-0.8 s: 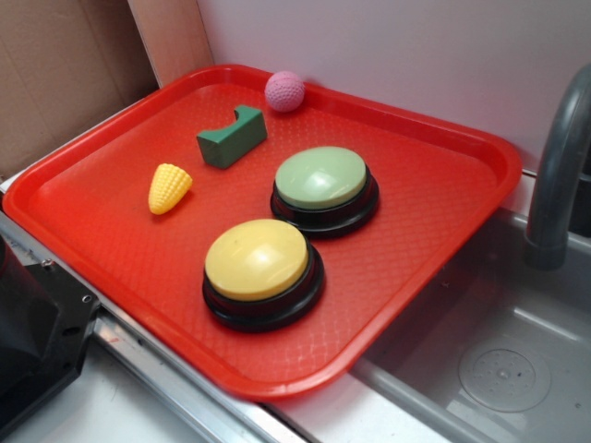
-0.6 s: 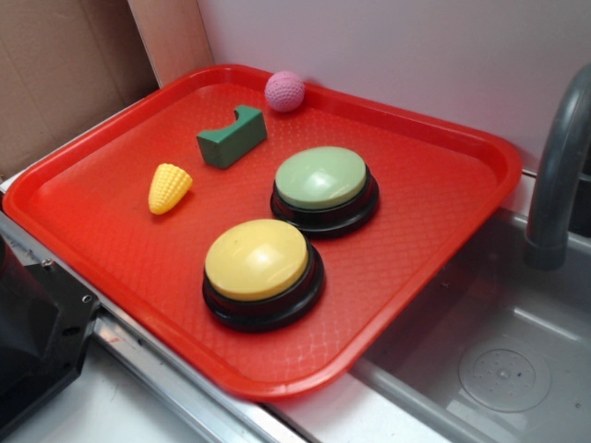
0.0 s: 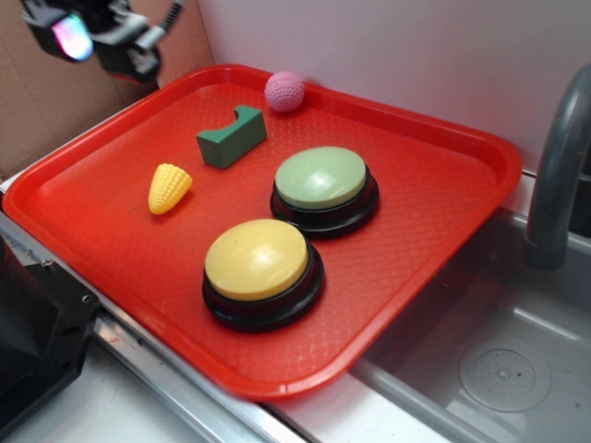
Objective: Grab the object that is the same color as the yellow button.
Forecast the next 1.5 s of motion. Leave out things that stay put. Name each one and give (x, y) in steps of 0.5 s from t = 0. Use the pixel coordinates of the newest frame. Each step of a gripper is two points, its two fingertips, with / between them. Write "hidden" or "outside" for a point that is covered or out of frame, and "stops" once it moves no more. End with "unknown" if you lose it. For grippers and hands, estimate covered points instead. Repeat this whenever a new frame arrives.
robot's right gripper: (84, 62)/(137, 76) (134, 123)/(200, 112) (144, 178)/(204, 175) (168, 205)/(213, 208)

